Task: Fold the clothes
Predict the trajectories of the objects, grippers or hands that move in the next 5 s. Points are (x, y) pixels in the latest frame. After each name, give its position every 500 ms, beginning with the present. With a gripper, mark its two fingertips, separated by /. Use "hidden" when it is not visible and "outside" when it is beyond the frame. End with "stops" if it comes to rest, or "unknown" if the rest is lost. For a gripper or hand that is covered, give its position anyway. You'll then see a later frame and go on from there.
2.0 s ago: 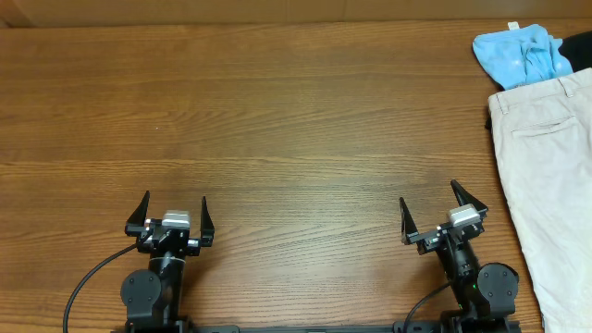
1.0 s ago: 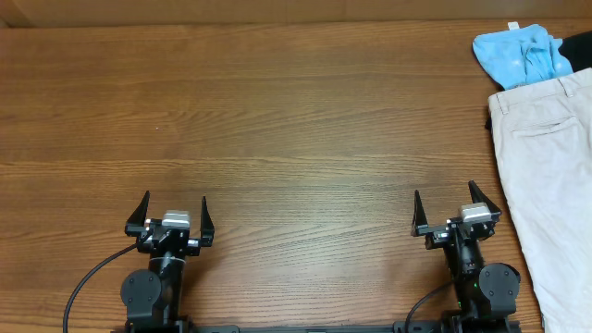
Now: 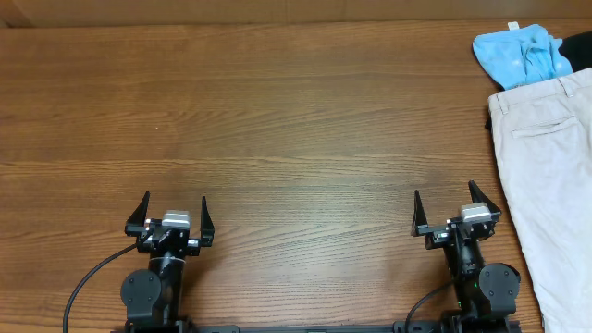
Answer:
robot's right gripper: (417, 195)/(469, 185) (417, 195)/(469, 185) (415, 194)/(467, 183) (384, 219)/(433, 183) (419, 188)/(478, 171) (471, 123)/(539, 126) (494, 70)/(556, 64) (494, 65)/(552, 58) (476, 91)/(525, 86) (479, 103)/(525, 102) (479, 115)/(524, 113)

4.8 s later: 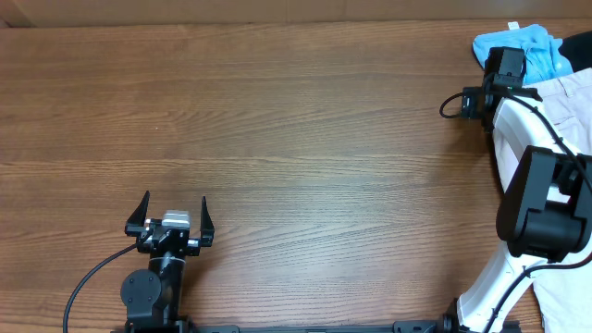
beige shorts: (554, 192) (554, 192) (555, 190) (560, 175) (564, 161) (491, 141) (387, 127) (338, 131) (321, 140) (305, 149) (305, 149)
robot's right gripper: (479, 111)/(525, 109) (484, 122)/(529, 119) (498, 120)/(517, 119) (510, 118)/(513, 119) (547, 95)/(551, 96) (512, 22)/(516, 23) (315, 54)/(318, 54) (213, 99)/(242, 93) (344, 75)/(396, 78) (441, 103)/(484, 122) (413, 128)/(449, 144)

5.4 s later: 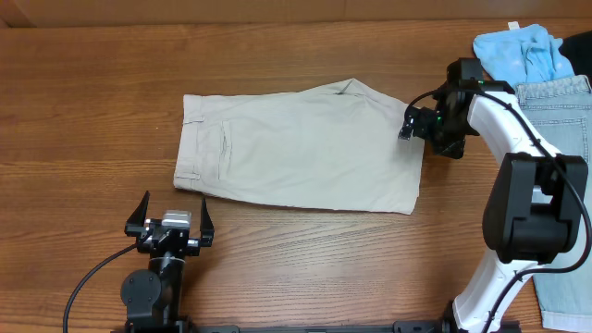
robot's left gripper: (145, 194)/(198, 198) (145, 194)/(198, 198) (145, 194)/(198, 198) (145, 194)/(198, 198) (145, 194)/(198, 198) (146, 193)/(200, 197) (162, 181)/(223, 203) (153, 120)/(213, 142) (175, 108)/(222, 115) (133, 120)/(181, 107) (160, 149)/(196, 130)
robot's right gripper: (403, 142)/(439, 154) (404, 146)/(418, 150) (414, 119)/(420, 120) (423, 96)/(466, 107) (537, 71)/(582, 94) (534, 69)/(577, 94) stops

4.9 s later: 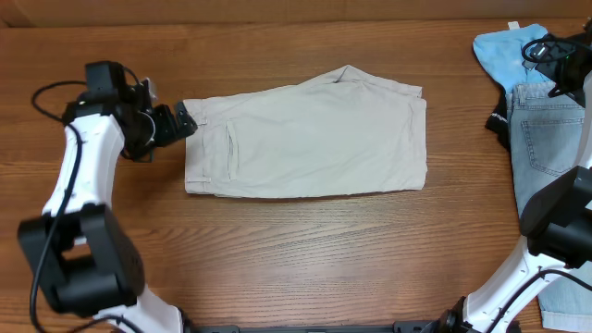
beige shorts: (311, 139) (311, 139) (304, 140) (249, 142) (223, 139) (229, 138) (224, 138) (220, 138) stops
robot's left gripper: (155, 144)/(192, 124) (182, 154)/(213, 138) (200, 153)/(200, 153) (131, 133)/(132, 132) (159, 81)/(167, 79) (127, 101)/(132, 100) (96, 123)/(139, 104) (73, 144)/(104, 117) (89, 160)/(118, 138) (88, 161)/(119, 143) (112, 159)/(113, 158)

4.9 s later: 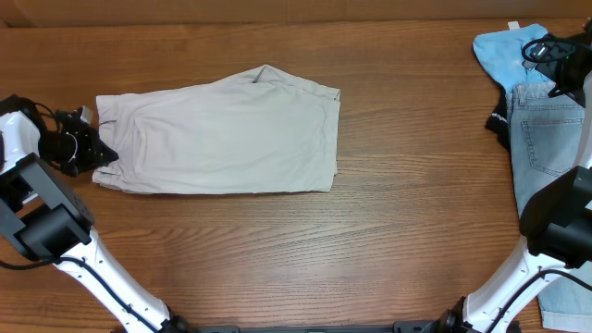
beige shorts: (223, 136) (197, 126) (182, 119) (211, 121) (217, 122) stops
robot's left gripper: (113, 158)/(115, 157) (76, 157)/(77, 157) (102, 71)/(103, 71) (207, 89)/(208, 89) (240, 110)/(250, 110) (243, 115)/(258, 114) (263, 155)/(265, 155) (261, 135)/(271, 134) (136, 88)/(181, 75) (143, 141)/(170, 121) (151, 135)/(180, 124)

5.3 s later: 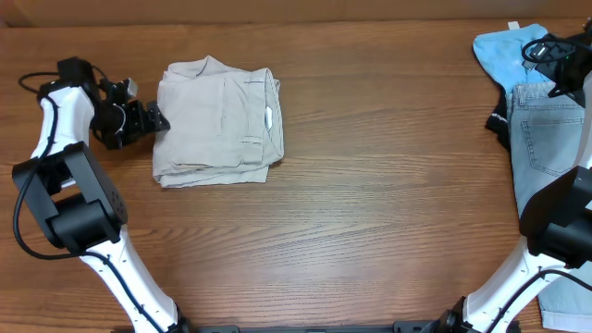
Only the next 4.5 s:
beige shorts: (218, 123) (218, 123) (166, 123) (101, 124) (74, 105) (101, 79) (102, 80) (85, 88) (74, 82) (72, 72)
robot's left gripper: (136, 138)/(167, 125) (163, 136)/(180, 129) (152, 125)/(154, 124) (40, 173)/(39, 165) (77, 144)/(77, 142) (106, 111)/(106, 110) (98, 116)/(98, 115) (91, 122)/(92, 121) (67, 129)/(67, 127) (86, 111)/(87, 110)

